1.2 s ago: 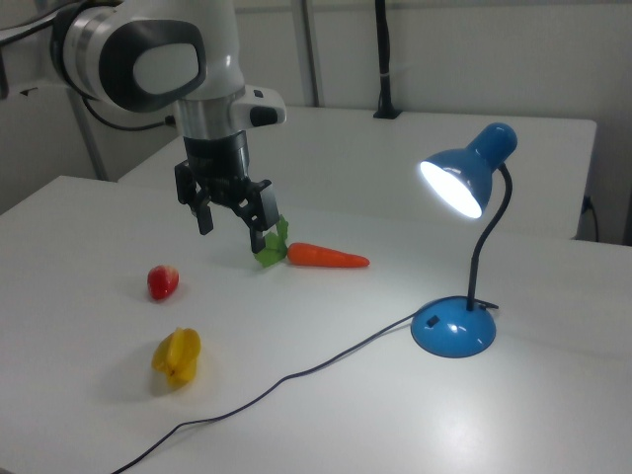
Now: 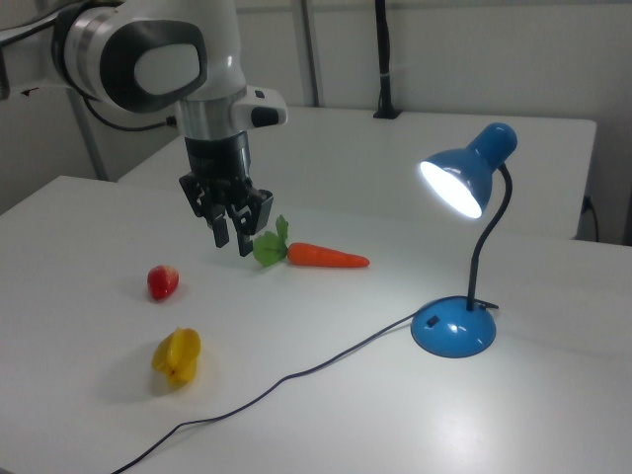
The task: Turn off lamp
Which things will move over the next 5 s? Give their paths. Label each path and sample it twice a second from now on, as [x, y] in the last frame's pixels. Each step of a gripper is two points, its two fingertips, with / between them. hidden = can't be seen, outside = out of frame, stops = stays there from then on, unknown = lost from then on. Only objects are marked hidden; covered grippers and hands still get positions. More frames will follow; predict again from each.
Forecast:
gripper: [254, 251]/[231, 243] [258, 246]/[258, 246] [293, 252]/[293, 252] [338, 260]/[338, 259] [386, 280]/[386, 280] [430, 302]/[430, 302] [447, 319]/[447, 319] [448, 328]/[448, 327] [445, 329]/[445, 328] [446, 327]/[446, 327] [446, 314]/[446, 314]

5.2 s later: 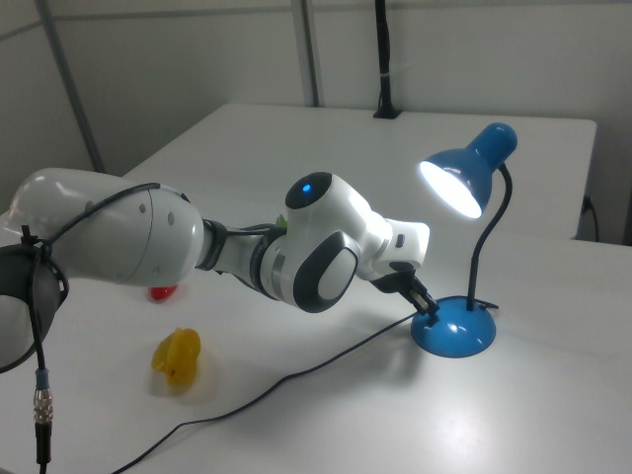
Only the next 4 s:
gripper: [444, 311]/[444, 311] [440, 310]/[440, 310] [440, 317]/[439, 316] [439, 319]/[439, 319] [438, 320]/[438, 320] [394, 293]/[394, 292] [274, 260]/[268, 257] [249, 250]/[211, 236] unknown

